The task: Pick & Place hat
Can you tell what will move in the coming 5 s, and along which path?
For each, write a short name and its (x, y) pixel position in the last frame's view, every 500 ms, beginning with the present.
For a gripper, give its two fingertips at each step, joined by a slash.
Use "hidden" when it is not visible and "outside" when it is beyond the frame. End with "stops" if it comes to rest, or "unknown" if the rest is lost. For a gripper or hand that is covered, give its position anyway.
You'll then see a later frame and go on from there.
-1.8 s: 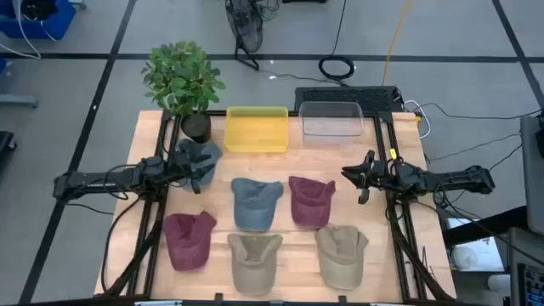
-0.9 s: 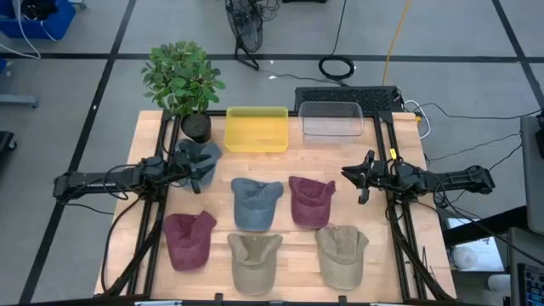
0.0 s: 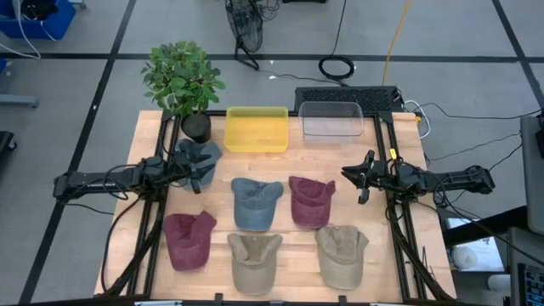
robot's left gripper: (214, 157)/(217, 165) (214, 157)/(217, 165) (214, 157)/(217, 165) (213, 156)/(216, 164) (211, 151)/(213, 158) (210, 152)/(211, 159) (210, 159)/(208, 168) (218, 155)/(219, 165) (230, 166)/(229, 176) (241, 181)/(239, 190) (254, 190)/(253, 199)
robot's right gripper: (340, 173)/(340, 170) (340, 173)/(340, 171) (342, 170)/(342, 167) (342, 168)/(342, 165) (336, 173)/(336, 170) (336, 172)/(336, 170) (336, 172)/(336, 169) (333, 170)/(334, 167) (328, 175)/(329, 168) stops

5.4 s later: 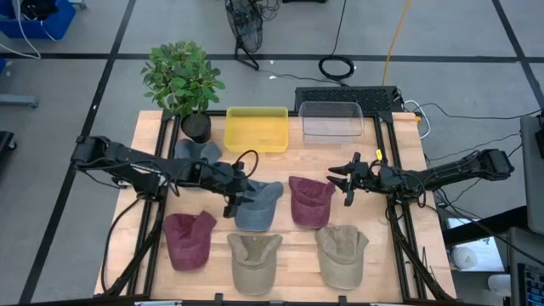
blue cap: (256, 202) (256, 202) (256, 202) (256, 202) (256, 202) (256, 202) (258, 201) (267, 195) (279, 184) (291, 183) (299, 189)
robot's left gripper: (256, 192)/(255, 201) (257, 194)/(256, 203) (257, 193)/(256, 201) (256, 194)/(255, 203) (256, 197)/(255, 205) (255, 203)/(255, 205) (257, 198)/(257, 199) (261, 191)/(261, 191) (270, 180)/(270, 180) (284, 182)/(284, 183) (297, 187)/(297, 187)

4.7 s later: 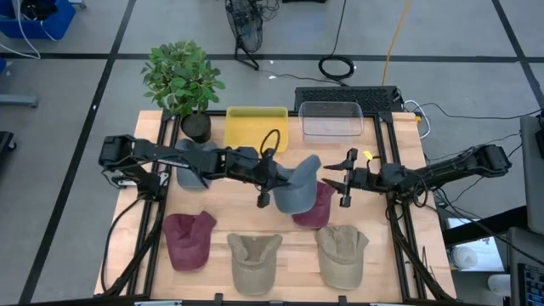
blue cap: (297, 185) (301, 192) (304, 198) (304, 200) (303, 202) (302, 203) (302, 203) (303, 202) (303, 202) (303, 198) (306, 183)
robot's left gripper: (290, 184)/(290, 184) (302, 188)/(302, 188) (302, 191)/(302, 191) (300, 195)/(300, 195) (300, 194)/(300, 195) (300, 193)/(300, 193) (300, 193)/(300, 193) (300, 193)/(300, 193) (300, 193)/(300, 194) (301, 190)/(300, 196) (290, 177)/(289, 187)
robot's right gripper: (322, 177)/(323, 167) (320, 183)/(321, 170) (308, 187)/(308, 174) (301, 188)/(301, 178) (301, 194)/(300, 185) (301, 197)/(300, 189) (300, 195)/(300, 192) (300, 194)/(300, 194) (300, 194)/(300, 194) (302, 189)/(302, 188) (307, 179)/(307, 179)

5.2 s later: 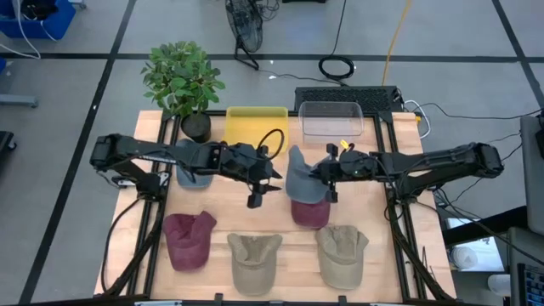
blue cap: (307, 178) (312, 154) (318, 133) (323, 126) (324, 122) (325, 122) (326, 122) (326, 124) stops
robot's left gripper: (283, 178)/(282, 188) (269, 175)/(269, 185) (264, 174)/(264, 184) (265, 173)/(264, 184) (264, 175)/(264, 185) (263, 180)/(264, 190) (262, 183)/(263, 194) stops
robot's right gripper: (308, 173)/(308, 173) (316, 147)/(316, 147) (325, 125)/(325, 125) (327, 119)/(327, 119) (327, 116)/(327, 116) (328, 115)/(328, 115) (330, 114)/(330, 114) (330, 117)/(330, 117) (330, 118)/(330, 117) (330, 116)/(330, 112) (326, 113)/(327, 107)

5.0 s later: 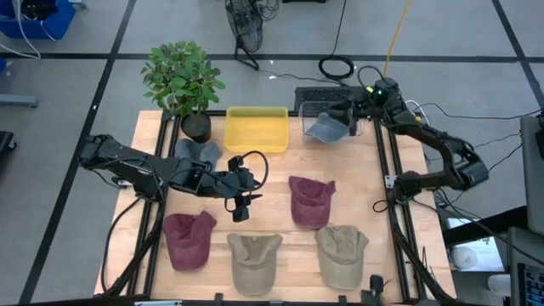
robot's right gripper: (326, 113)/(327, 107) (308, 141)/(311, 132) (312, 139)/(317, 130) (315, 135)/(318, 129) (319, 129)/(319, 129) (323, 124)/(324, 124) (336, 126)/(336, 126) (337, 131)/(338, 130) (337, 132)/(338, 131) (331, 139)/(336, 132) (332, 144)/(335, 139)

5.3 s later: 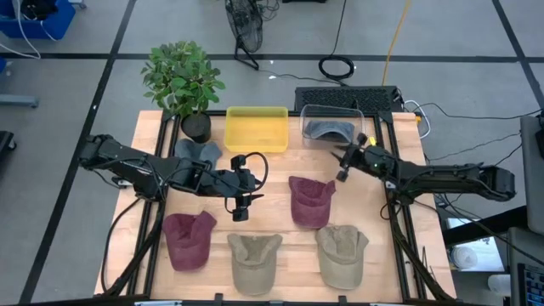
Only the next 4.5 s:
robot's left gripper: (264, 183)/(265, 194) (264, 183)/(265, 194) (264, 183)/(265, 194) (265, 183)/(265, 194) (265, 183)/(265, 194) (265, 183)/(265, 194) (265, 183)/(265, 194) (264, 183)/(265, 194) (261, 184)/(261, 194) (252, 188)/(252, 198)
robot's right gripper: (330, 151)/(332, 147) (340, 148)/(342, 147) (346, 142)/(348, 141) (338, 143)/(340, 142) (327, 147)/(329, 146) (325, 141)/(326, 140) (319, 139)/(321, 138) (314, 144)/(315, 143) (315, 154)/(316, 152) (311, 176)/(311, 174)

